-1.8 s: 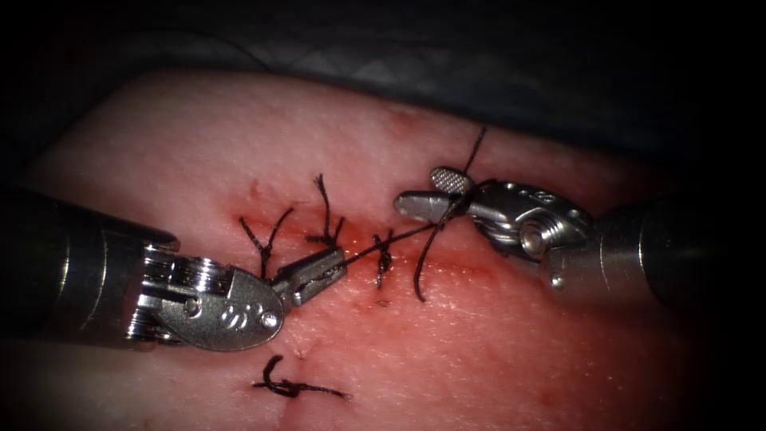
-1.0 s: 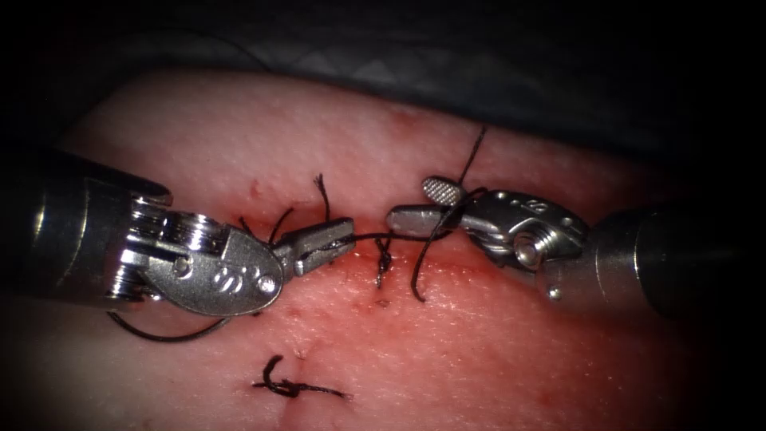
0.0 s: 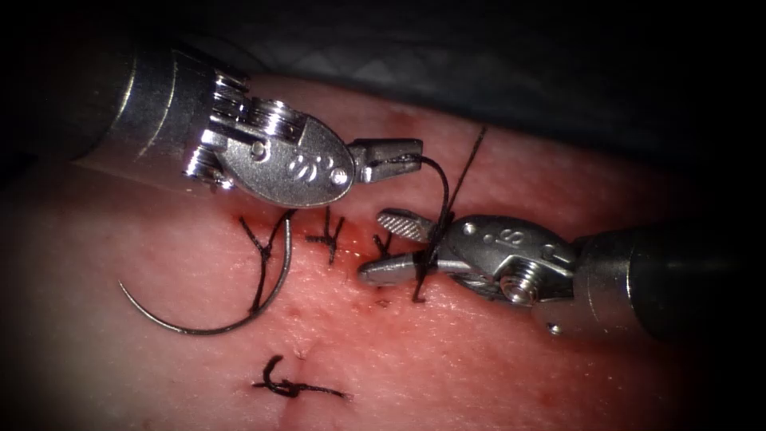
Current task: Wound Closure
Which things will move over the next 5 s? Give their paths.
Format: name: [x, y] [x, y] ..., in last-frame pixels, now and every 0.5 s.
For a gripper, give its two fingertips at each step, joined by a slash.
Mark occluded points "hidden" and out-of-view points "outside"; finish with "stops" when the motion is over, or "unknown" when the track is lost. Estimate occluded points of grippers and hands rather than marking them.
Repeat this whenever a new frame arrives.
curved suture needle: [219, 298] [224, 297] [224, 299] [224, 302] [226, 304] [228, 305] [231, 306] [234, 307] [237, 308] [242, 306] [252, 302]
black suture thread: [434, 212] [436, 215] [432, 224] [438, 224] [440, 220] [452, 225] [459, 231] [457, 232] [454, 232] [461, 227] [470, 220]
left gripper: [420, 145]/[420, 164] [418, 157]/[416, 177] [416, 170]/[414, 189] [418, 183]/[418, 202] [423, 201]/[423, 220] [426, 218]/[425, 237] [431, 226]/[430, 243] [440, 229]/[438, 246] [448, 232]/[446, 249] [460, 215]/[457, 232] [473, 198]/[470, 214]
right gripper: [379, 217]/[359, 273] [372, 206]/[356, 268] [363, 211]/[352, 279] [368, 188]/[360, 261] [374, 158]/[360, 226] [403, 159]/[386, 202] [424, 173]/[406, 201] [430, 180]/[408, 204] [436, 187]/[410, 207] [453, 175]/[423, 193] [473, 163]/[441, 179]

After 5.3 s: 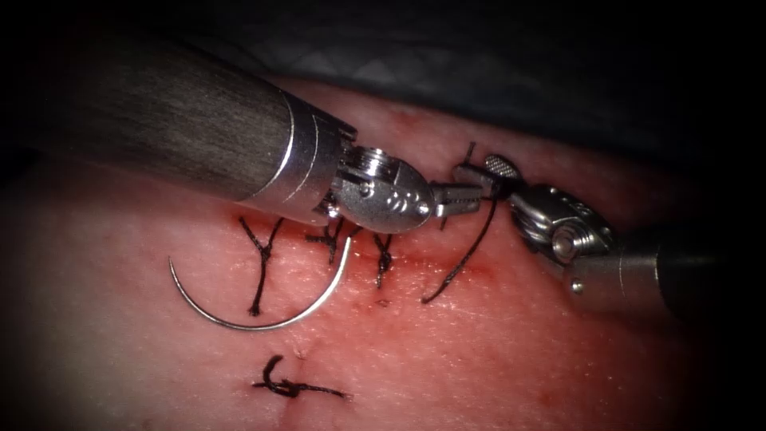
curved suture needle: [263, 297] [338, 271] [321, 269] [316, 267] [313, 265] [310, 263] [308, 260] [299, 253] [304, 237] [336, 197] [367, 142]
black suture thread: [475, 213] [484, 211] [479, 211] [480, 211] [468, 211] [462, 209] [456, 207] [454, 204] [453, 208] [450, 207] [443, 189]
left gripper: [481, 190]/[479, 207] [478, 205]/[475, 222] [467, 208]/[465, 225] [450, 211]/[449, 227] [446, 210]/[443, 227] [441, 207]/[439, 224] [437, 205]/[436, 221] [426, 182]/[424, 198] [415, 143]/[413, 158] [412, 79]/[411, 91] [421, 24]/[419, 33]
right gripper: [487, 159]/[455, 172] [517, 160]/[475, 168] [513, 156]/[471, 163] [515, 161]/[472, 169] [498, 157]/[454, 163] [483, 158]/[445, 162] [468, 159]/[436, 162] [449, 160]/[430, 165] [434, 172]/[426, 179] [432, 199]/[427, 206] [434, 226]/[429, 233]

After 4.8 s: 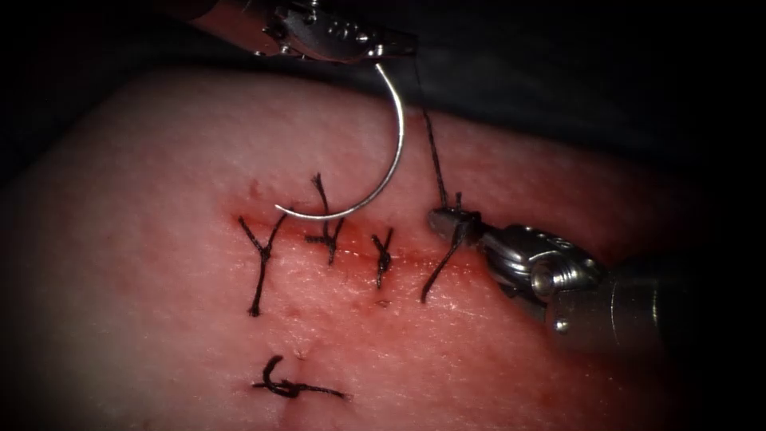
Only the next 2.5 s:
curved suture needle: [361, 166] [376, 105] [387, 53] [396, 17] hidden hidden
black suture thread: [444, 194] [440, 182] [444, 192] [446, 198] [444, 213] [441, 227]
left gripper: [418, 40]/[416, 53] [425, 0]/[424, 2] outside outside outside outside
right gripper: [434, 212]/[430, 219] [433, 248]/[429, 255] [427, 300]/[423, 309] [415, 315]/[410, 323] [390, 337]/[383, 348] [364, 359]/[356, 373]

